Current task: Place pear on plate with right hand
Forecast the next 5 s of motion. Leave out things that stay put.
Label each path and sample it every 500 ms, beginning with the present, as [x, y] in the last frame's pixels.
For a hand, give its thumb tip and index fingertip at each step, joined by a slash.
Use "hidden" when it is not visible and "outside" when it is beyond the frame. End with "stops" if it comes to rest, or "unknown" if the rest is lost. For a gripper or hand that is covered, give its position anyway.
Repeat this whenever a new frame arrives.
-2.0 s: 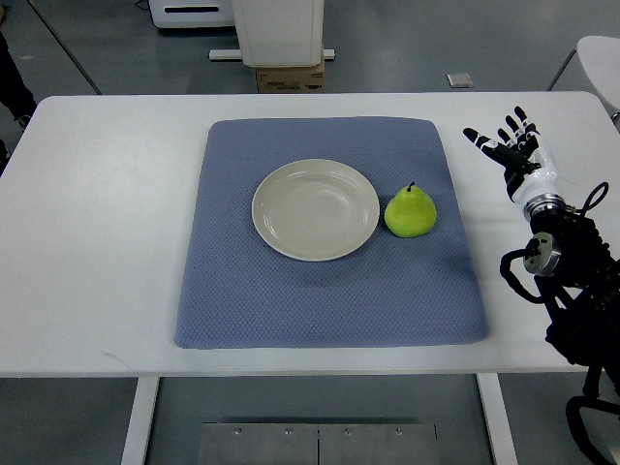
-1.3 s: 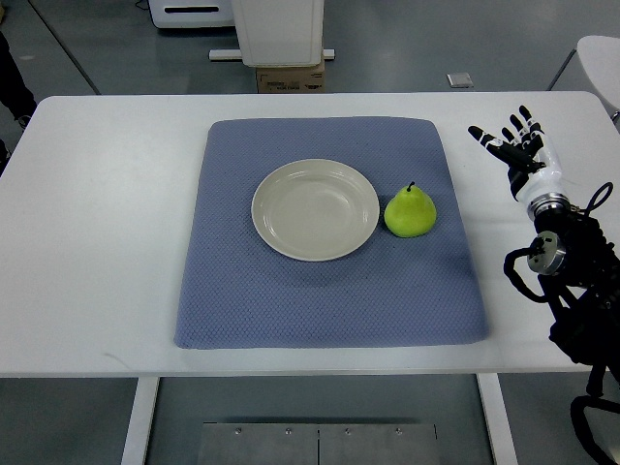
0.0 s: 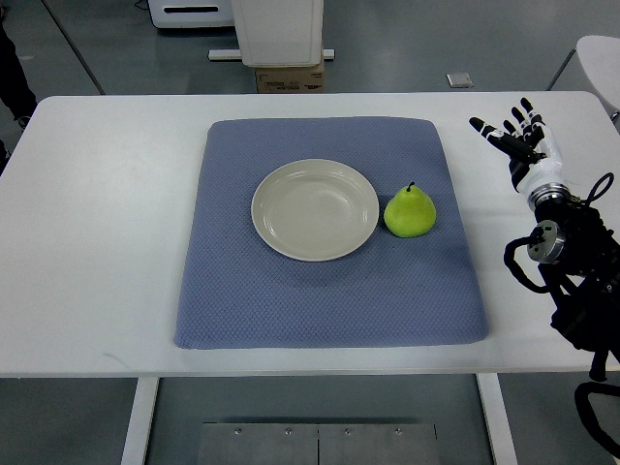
black and white robot hand: [472, 120]/[523, 99] [456, 139]/[507, 112] [458, 147]/[508, 117] [457, 158]/[505, 124] [467, 174]/[513, 135] [461, 191]/[506, 143] [432, 204]/[476, 145] [400, 217]/[440, 145] [394, 224]/[430, 150] [386, 233]/[421, 158] [382, 230]/[400, 179]

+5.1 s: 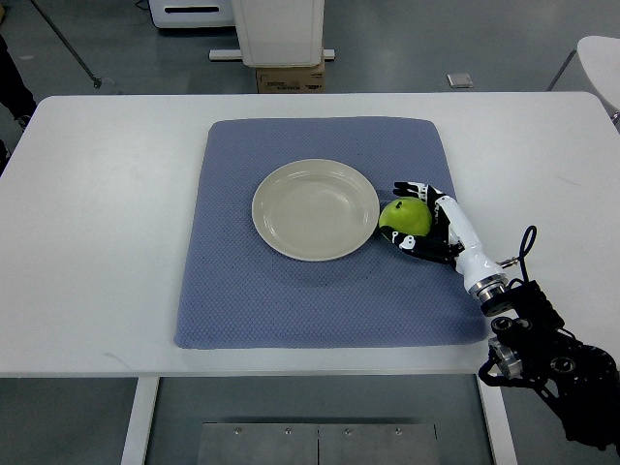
green pear: [406, 220] [407, 202] [373, 169] [344, 149] [334, 174] [323, 198] [324, 205] [323, 213] stops
black and white robot hand: [381, 229]/[395, 184] [384, 208]/[396, 174] [349, 175]/[360, 141] [320, 156]/[330, 121] [310, 181]/[318, 147] [300, 206]/[307, 172] [300, 212]/[306, 177] [296, 228]/[323, 150] [295, 224]/[321, 146] [341, 207]/[369, 133] [397, 177]/[440, 121]

